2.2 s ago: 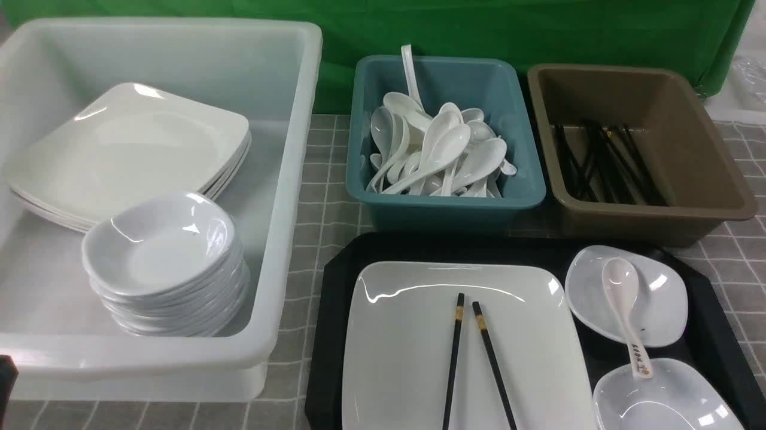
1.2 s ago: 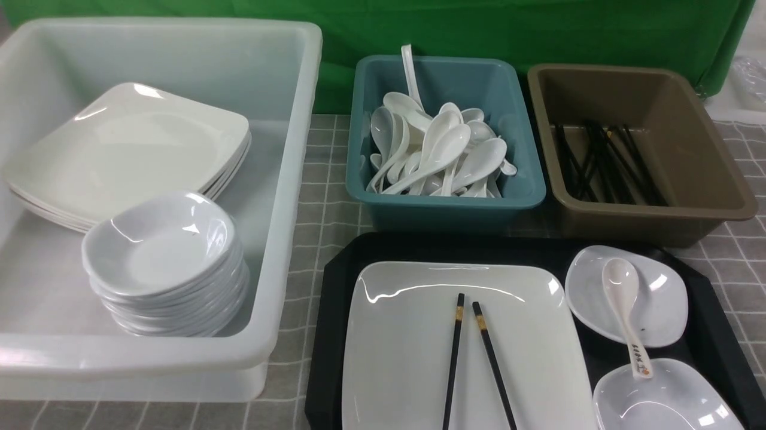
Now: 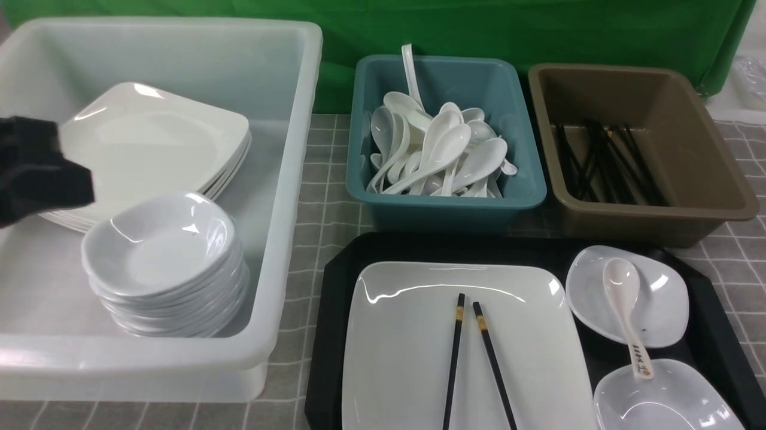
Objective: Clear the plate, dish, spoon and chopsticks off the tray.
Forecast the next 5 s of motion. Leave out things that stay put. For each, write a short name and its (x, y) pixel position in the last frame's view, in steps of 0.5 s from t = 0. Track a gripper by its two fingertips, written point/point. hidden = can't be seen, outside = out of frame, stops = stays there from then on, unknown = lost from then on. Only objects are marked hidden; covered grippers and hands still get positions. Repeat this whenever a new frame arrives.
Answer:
black chopstick with gold band: (454, 364) (454, 364) (453, 364) (452, 364) (453, 365) (456, 368) (460, 375) (514, 318) (571, 238) (587, 188) (588, 149)
black chopstick with gold band: (496, 368) (496, 368) (496, 368) (496, 368) (490, 369) (475, 371) (467, 377) (519, 321) (576, 242) (593, 192) (597, 151)
robot's left gripper: (80, 185)/(80, 184) (221, 220)/(221, 220) (376, 231)/(376, 231) (456, 292)/(488, 305) (454, 333)/(514, 352) (448, 348)/(501, 365) (467, 369)/(476, 372) (527, 292)/(537, 296) (620, 147)/(632, 149) outside (640, 5)/(650, 7)
robot's right gripper: outside outside (746, 274)/(754, 272) (746, 276)/(760, 272) (750, 277)/outside (750, 278)/outside (749, 278)/outside (750, 278)/outside outside outside outside

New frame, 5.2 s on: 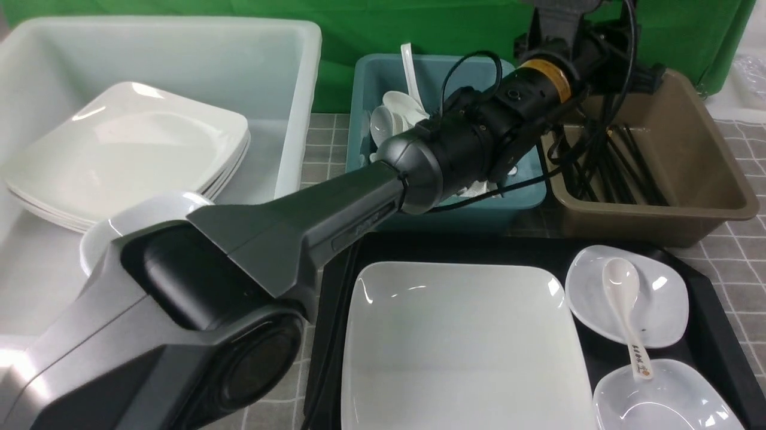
black chopstick with gold band: (589, 134) (589, 123) (582, 134) (574, 150) (567, 162) stops
black chopstick with gold band: (598, 135) (600, 124) (594, 134) (585, 150) (578, 162) stops
white soup spoon: (626, 311) (626, 311) (626, 311) (626, 311) (626, 311) (627, 314) (628, 317) (639, 289) (569, 147) (482, 83) (442, 141)
robot's left gripper: (626, 32)/(636, 34) (605, 73)/(622, 76) (568, 84)/(619, 97) outside (392, 16)/(392, 16) (283, 156)/(283, 156) (268, 162)/(269, 162) (273, 152)/(274, 152) (284, 103)/(285, 104) (285, 97)/(286, 97) (280, 71)/(280, 71)
robot's right gripper: outside outside outside outside (728, 282)/(731, 281) (630, 298)/(665, 296) (612, 327)/(646, 326) (627, 327)/(640, 327) (558, 112)/(569, 114) (456, 71)/(476, 77) (559, 55)/(563, 55)

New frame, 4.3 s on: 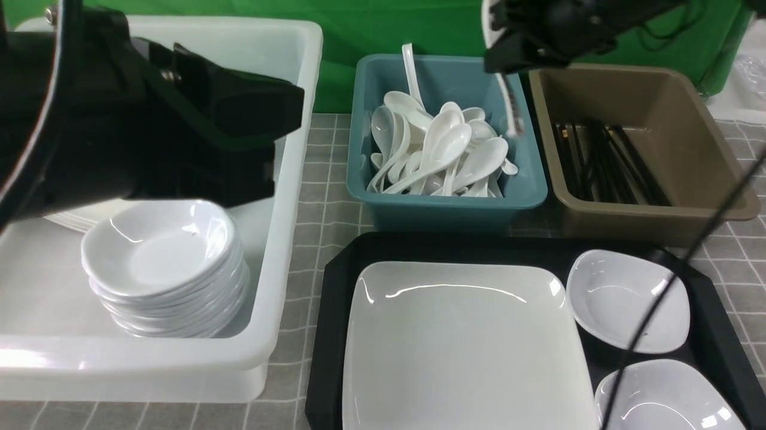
white soup spoon: (500, 56) (461, 114) (426, 164) stops
small white dish: (667, 408) (667, 408) (667, 408) (667, 408) (667, 408) (669, 408) (543, 306) (369, 166) (218, 134) (134, 188) (150, 220)
robot's left gripper: (285, 98)/(286, 98) (285, 83)/(285, 83) (280, 82)/(281, 82) (279, 81)/(280, 82) (279, 81)/(280, 82) (275, 79)/(275, 79) (264, 72)/(265, 72) (37, 44)/(38, 44) outside outside outside
robot's right gripper: (486, 63)/(496, 65) (469, 82)/(493, 86) (650, 223)/(664, 220) outside outside outside (649, 398)/(654, 393) (487, 138)/(492, 133) (179, 167)/(184, 160) (139, 218)/(147, 202) (276, 183)/(286, 157)

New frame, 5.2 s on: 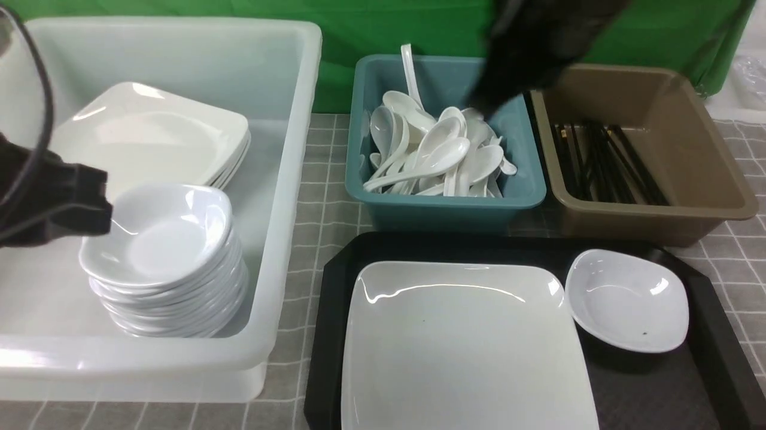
small white dish: (627, 301) (627, 301) (635, 305) (585, 269) (430, 166) (260, 111) (155, 192) (150, 224) (153, 234) stops
robot's left gripper: (99, 215)/(100, 215) (209, 250)/(210, 250) (217, 241)/(217, 242) (217, 246)/(217, 246) (219, 200)/(219, 200) outside outside outside (116, 190)/(117, 190) (164, 204)/(164, 204) (160, 202)/(161, 202)
robot's right gripper: (504, 88)/(507, 85) (625, 329)/(658, 300) (600, 360)/(631, 327) (606, 345)/(614, 335) (576, 176)/(582, 172) (245, 135)/(250, 128) (139, 244)/(142, 235) (155, 278)/(174, 223) (588, 135)/(590, 134) (567, 274)/(605, 271) (524, 299)/(562, 293)

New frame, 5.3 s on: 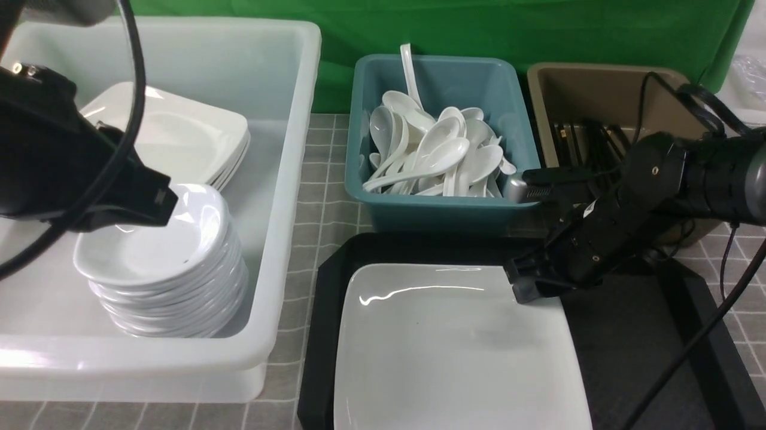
large white square plate: (458, 358) (493, 327) (506, 186) (352, 68) (143, 27) (104, 69) (109, 75) (113, 75) (129, 104) (142, 151) (132, 155)
robot's left gripper: (159, 202)/(160, 202) (154, 204)/(155, 205) (82, 174)/(83, 174) outside outside outside outside outside outside outside outside
robot's right gripper: (519, 297)/(542, 293) (561, 213)/(567, 212) (604, 70)/(610, 68) outside outside outside (227, 6)/(232, 8) outside/(236, 1) (235, 39)/(242, 41) (225, 42)/(254, 51) (282, 31)/(285, 30)

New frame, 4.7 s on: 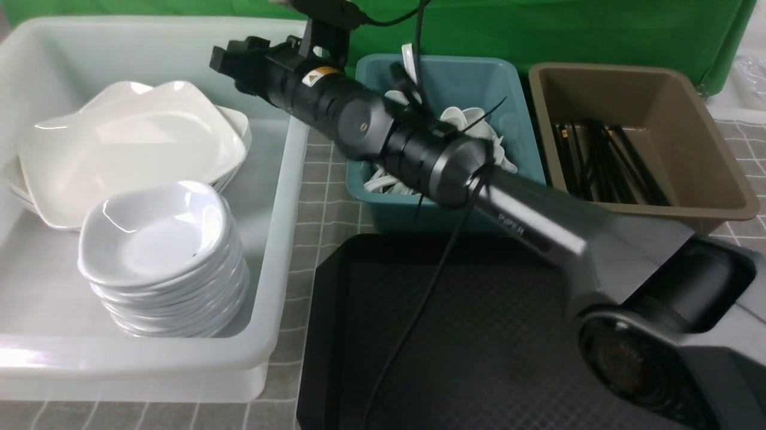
large white square plate: (132, 155) (132, 155) (132, 155) (132, 155) (158, 147) (137, 149) (129, 150) (128, 154) (125, 157) (130, 152) (134, 147)
robot's left gripper: outside outside (10, 199)/(11, 199) (29, 227)/(29, 226) (84, 229)/(84, 229) (45, 110)/(45, 110) (73, 169)/(73, 169) (72, 207)/(72, 207) (19, 145)/(20, 145) (60, 245)/(61, 245) (116, 211)/(116, 210)
robot's right gripper: (232, 49)/(256, 55) (362, 2)/(364, 1) (533, 21)/(534, 20) (541, 27)/(543, 26) (513, 28)/(514, 28) (509, 28)/(510, 27) (503, 28)/(504, 27) (485, 27)/(487, 26) (479, 24)/(480, 24) outside outside

